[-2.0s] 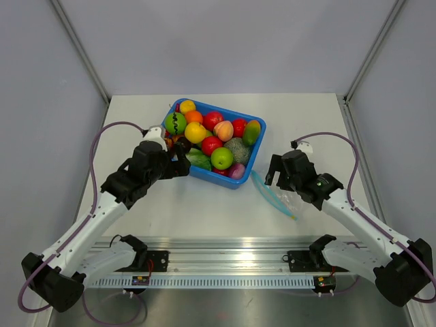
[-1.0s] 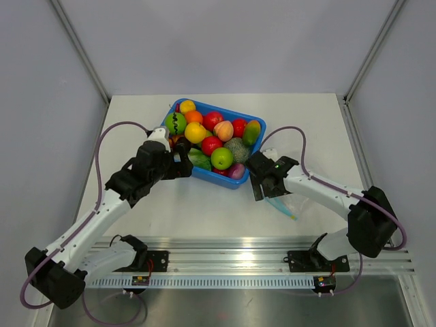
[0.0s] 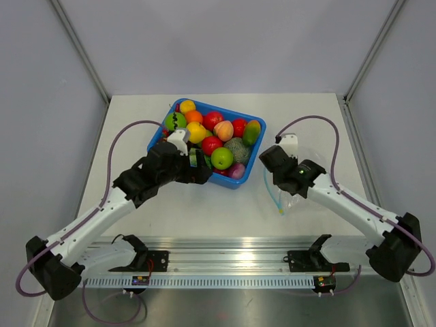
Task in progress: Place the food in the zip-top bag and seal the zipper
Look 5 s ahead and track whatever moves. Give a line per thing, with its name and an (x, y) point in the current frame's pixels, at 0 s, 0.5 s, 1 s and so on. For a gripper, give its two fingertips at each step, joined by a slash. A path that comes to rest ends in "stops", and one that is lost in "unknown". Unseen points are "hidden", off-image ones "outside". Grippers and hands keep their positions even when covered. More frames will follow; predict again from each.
clear zip-top bag with blue zipper: (298, 180) (295, 180) (294, 181) (294, 182) (295, 183) (296, 183) (296, 183) (296, 183) (295, 183) (286, 177) (282, 174)
green apple: (221, 158) (221, 158) (221, 158) (221, 158) (221, 158) (221, 158) (221, 158) (221, 158) (221, 159) (236, 159) (256, 164)
robot's left gripper: (190, 169)/(212, 172) (232, 178)/(252, 182) (251, 178)/(268, 182) (269, 179)/(269, 179) (271, 181)/(271, 181) (247, 163)/(269, 172) (195, 145)/(220, 146) (206, 156)/(229, 157) (211, 160)/(231, 161) (223, 155)/(241, 159) (250, 165)/(265, 168)
robot's right gripper: (284, 175)/(284, 175) (282, 175)/(282, 175) (283, 177)/(283, 177) (281, 180)/(290, 181) (289, 182)/(289, 182) (289, 181)/(289, 181) (286, 176)/(286, 176) (285, 176)/(285, 176) (284, 177)/(284, 177) (276, 169)/(276, 169) (272, 165)/(272, 165)

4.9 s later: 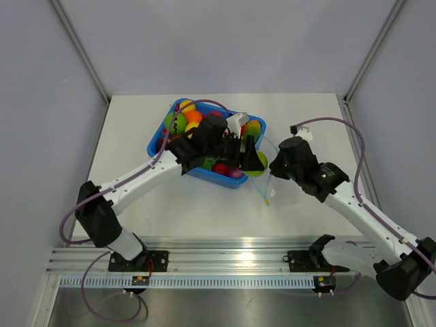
clear zip-top bag with blue zipper: (281, 173) (283, 177) (284, 180) (286, 183) (285, 181) (286, 179) (288, 178) (289, 178) (282, 178) (275, 179) (290, 181)
green apple: (255, 163) (261, 170) (263, 176) (265, 182) (266, 182) (267, 180) (269, 181) (270, 182) (270, 184) (273, 184) (296, 190)
robot's left gripper: (248, 164)/(263, 168) (257, 170)/(273, 171) (255, 171)/(274, 174) (247, 161)/(265, 166) (233, 175)/(247, 179) (241, 179)/(249, 181) (250, 181)/(256, 182) (258, 182)/(258, 182) (259, 179)/(259, 179) (268, 175)/(268, 175) (273, 162)/(273, 162)
robot's right gripper: (272, 165)/(272, 165) (274, 170)/(274, 170) (278, 174)/(278, 174) (278, 173)/(278, 173) (279, 169)/(279, 169) (283, 165)/(283, 165) (282, 165)/(282, 165) (280, 166)/(280, 166) (287, 171)/(287, 171) (291, 181)/(291, 181) (305, 168)/(305, 168)

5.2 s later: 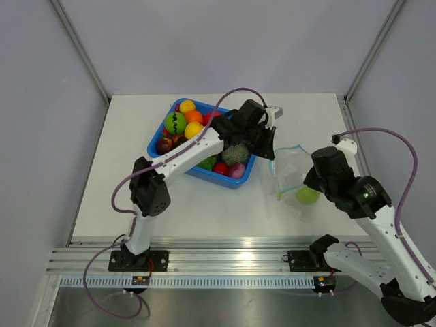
clear zip-top bag with blue zipper: (296, 182) (295, 188) (294, 186) (293, 184) (293, 184) (293, 184) (292, 183) (288, 181) (284, 181) (283, 182) (284, 184)
green apple: (308, 193) (310, 196) (310, 194) (309, 191) (309, 191) (309, 191) (308, 190) (303, 189) (294, 188) (292, 189) (302, 194)
green and orange mango: (251, 132) (251, 132) (251, 132) (251, 132) (251, 132) (251, 131) (248, 128) (249, 137) (263, 159) (275, 175) (282, 189)
robot's left gripper: (274, 159)/(274, 159) (268, 168)/(268, 168) (258, 157)/(270, 164) (229, 119)/(250, 125) (234, 125)/(254, 131) (240, 129)/(259, 136) (245, 130)/(257, 135) (238, 122)/(251, 128) (260, 165)/(270, 169) (273, 168)/(284, 172) (263, 165)/(278, 172)
robot's right gripper: (309, 174)/(309, 174) (305, 183)/(305, 183) (297, 176)/(297, 176) (296, 176)/(296, 176) (296, 175)/(296, 175) (295, 176)/(295, 176) (294, 176)/(294, 176) (280, 165)/(280, 165) (281, 162)/(281, 162) (283, 168)/(283, 168) (287, 171)/(287, 171)

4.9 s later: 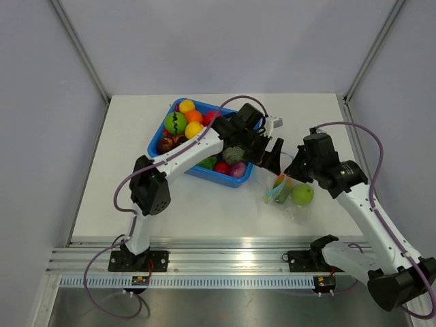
clear zip-top bag with blue zipper: (284, 184) (284, 185) (283, 181) (286, 176) (296, 174) (295, 177) (294, 178) (293, 178) (291, 177) (288, 175) (284, 174)
green apple: (302, 194) (302, 194) (297, 190) (296, 185) (311, 177) (311, 179) (310, 180) (310, 180) (309, 180) (306, 179) (303, 179)
green and orange mango: (282, 189) (281, 189) (278, 187) (280, 185) (297, 186) (298, 191) (297, 192) (296, 192) (294, 191) (290, 190) (286, 189)
purple onion: (237, 170) (237, 170) (237, 170) (237, 170) (237, 170) (237, 170) (237, 170) (237, 170) (236, 169) (236, 161) (237, 154)
robot's left gripper: (263, 166)/(280, 173) (253, 160)/(264, 166) (254, 166)/(262, 170) (277, 158)/(277, 158) (273, 157)/(287, 159) (241, 135)/(253, 139) (230, 162)/(245, 165) (228, 166)/(246, 170) (230, 167)/(241, 169) (226, 149)/(238, 151) (231, 149)/(242, 152)
robot's right gripper: (287, 171)/(287, 171) (289, 171)/(289, 171) (295, 170)/(295, 170) (304, 162)/(304, 162) (305, 168)/(305, 168) (301, 166)/(301, 166) (298, 166)/(298, 166) (296, 166)/(296, 166) (294, 164)/(294, 164) (293, 163)/(293, 163) (281, 160)/(281, 160)

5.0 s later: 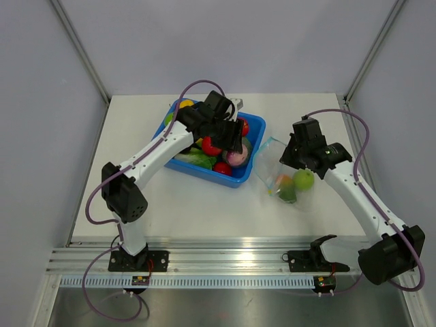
clear zip-top bag with blue zipper: (285, 174) (279, 171) (272, 173) (272, 175) stops
green apple: (303, 179) (294, 177) (285, 177) stops
green and orange mango: (286, 189) (277, 187) (271, 188) (274, 193) (276, 194) stops
purple onion: (236, 155) (255, 152) (266, 163) (269, 186) (267, 189) stops
robot's left gripper: (230, 149)/(241, 151) (248, 147)/(258, 148) (257, 155)/(272, 157) (243, 153)/(259, 158) (208, 130)/(232, 137) (207, 117)/(230, 122) (211, 116)/(234, 122) (212, 124)/(233, 131) (213, 127)/(230, 132) (210, 114)/(229, 118) (208, 130)/(226, 135)
robot's right gripper: (282, 160)/(282, 160) (277, 158)/(277, 158) (279, 158)/(279, 158) (284, 163)/(284, 163) (288, 167)/(288, 167) (290, 168)/(290, 168) (290, 168)/(290, 168) (290, 168)/(290, 168) (288, 167)/(288, 167) (286, 166)/(286, 166) (285, 166)/(285, 166)

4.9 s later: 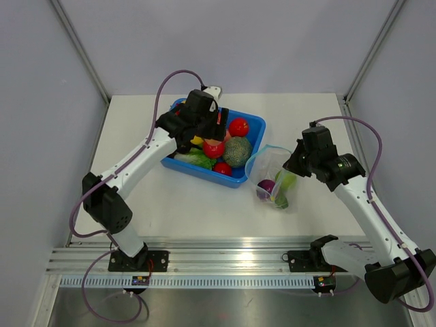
clear zip-top bag with blue zipper: (272, 176) (271, 177) (271, 178) (271, 181) (271, 182) (271, 182) (272, 182) (273, 182) (273, 171) (282, 171) (282, 177)
green apple: (286, 179) (286, 179) (286, 180) (288, 181) (288, 183) (288, 183) (288, 183) (289, 183) (277, 174) (292, 173) (294, 179)
purple onion: (266, 189) (266, 189) (265, 190) (266, 192) (265, 192) (265, 193) (267, 194) (268, 195) (267, 188) (276, 186) (276, 190)
peach: (217, 134) (235, 154) (253, 166) (263, 169) (260, 179) (258, 179) (259, 180) (261, 182) (266, 167) (278, 164) (276, 171)
robot's left gripper: (207, 130)/(225, 134) (228, 144)/(245, 151) (253, 158)/(268, 165) (260, 163)/(276, 169) (259, 161)/(278, 167) (251, 155)/(262, 160) (240, 164)/(247, 167) (249, 174)/(249, 174) (269, 158)/(269, 158) (261, 157)/(261, 157) (251, 152)/(266, 157)

